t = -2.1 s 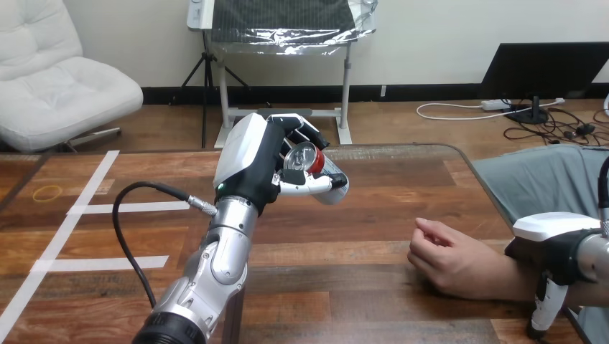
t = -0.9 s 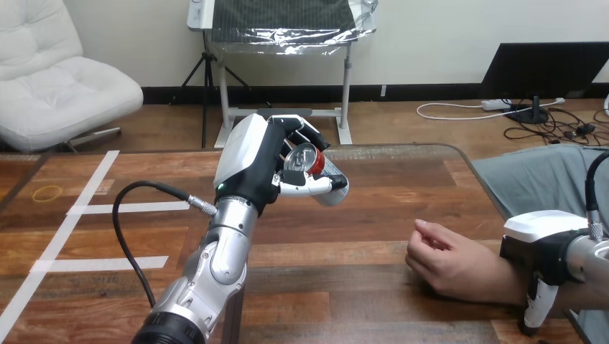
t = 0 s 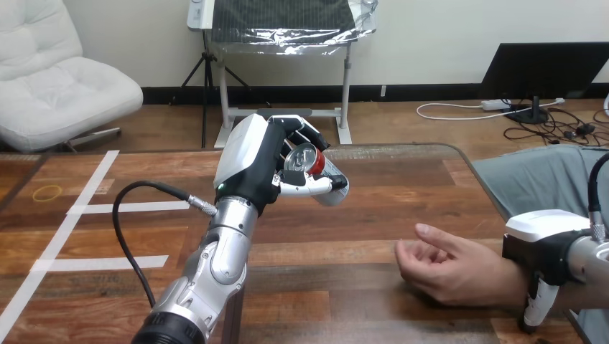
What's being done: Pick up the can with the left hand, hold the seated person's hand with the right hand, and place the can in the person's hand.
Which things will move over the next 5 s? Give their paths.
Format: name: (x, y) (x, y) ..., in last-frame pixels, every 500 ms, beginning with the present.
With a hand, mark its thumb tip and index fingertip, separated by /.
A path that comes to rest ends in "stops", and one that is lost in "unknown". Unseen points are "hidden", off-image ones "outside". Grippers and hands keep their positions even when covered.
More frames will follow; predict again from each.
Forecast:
red and silver can: (318, 175) (318, 174) (320, 172) (322, 171) (327, 170) (335, 171) (345, 173) (353, 175) (360, 177) (367, 180) (377, 181)
left robot hand: (344, 181)/(327, 147) (345, 180)/(328, 146) (347, 179)/(329, 144) (349, 178)/(332, 143) (354, 178)/(338, 143) (363, 179)/(347, 143) (372, 180)/(358, 143) (379, 183)/(365, 146) (386, 185)/(373, 149) (393, 188)/(380, 152) (405, 193)/(391, 156)
right robot hand: (525, 330)/(507, 255) (525, 329)/(507, 253) (523, 327)/(506, 252) (521, 325)/(504, 251) (521, 322)/(503, 249) (521, 318)/(502, 245) (521, 314)/(502, 242) (516, 303)/(498, 231) (510, 290)/(493, 217) (503, 277)/(487, 203) (499, 268)/(480, 196)
human hand: (417, 226)/(399, 242) (421, 233)/(391, 249) (422, 236)/(388, 251) (422, 238)/(386, 253) (424, 238)/(384, 255) (430, 226)/(379, 253) (440, 210)/(373, 250) (434, 190)/(363, 238) (424, 171)/(353, 223) (414, 151)/(344, 208) (402, 144)/(346, 198)

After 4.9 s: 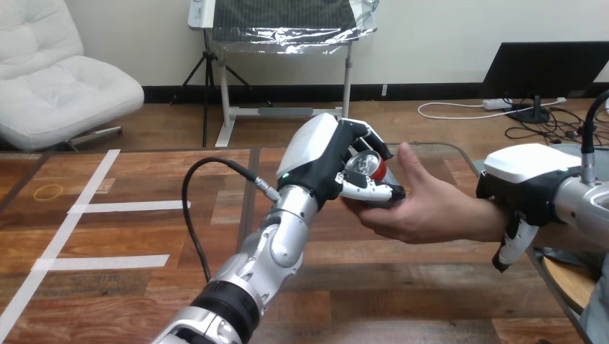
red and silver can: (376, 181) (381, 181) (386, 179) (390, 179) stops
left robot hand: (403, 193)/(390, 157) (409, 194)/(394, 154) (414, 192)/(399, 151) (417, 193)/(403, 150) (419, 193)/(405, 150) (420, 193)/(406, 149) (421, 193)/(407, 149) (417, 197)/(414, 144) (413, 195)/(419, 136) (401, 170)/(411, 114) (376, 149)/(385, 92)
right robot hand: (499, 268)/(481, 196) (499, 267)/(479, 195) (498, 268)/(478, 196) (499, 269)/(478, 197) (500, 270)/(479, 197) (502, 270)/(480, 198) (503, 271)/(481, 199) (509, 255)/(484, 182) (516, 239)/(488, 164) (531, 218)/(499, 136) (538, 199)/(507, 113)
human hand: (402, 143)/(344, 199) (398, 148)/(356, 196) (401, 148)/(362, 194) (405, 148)/(364, 193) (406, 148)/(366, 193) (407, 148)/(367, 193) (408, 148)/(368, 193) (409, 149)/(368, 190) (409, 148)/(367, 186) (409, 144)/(366, 178) (410, 145)/(367, 178)

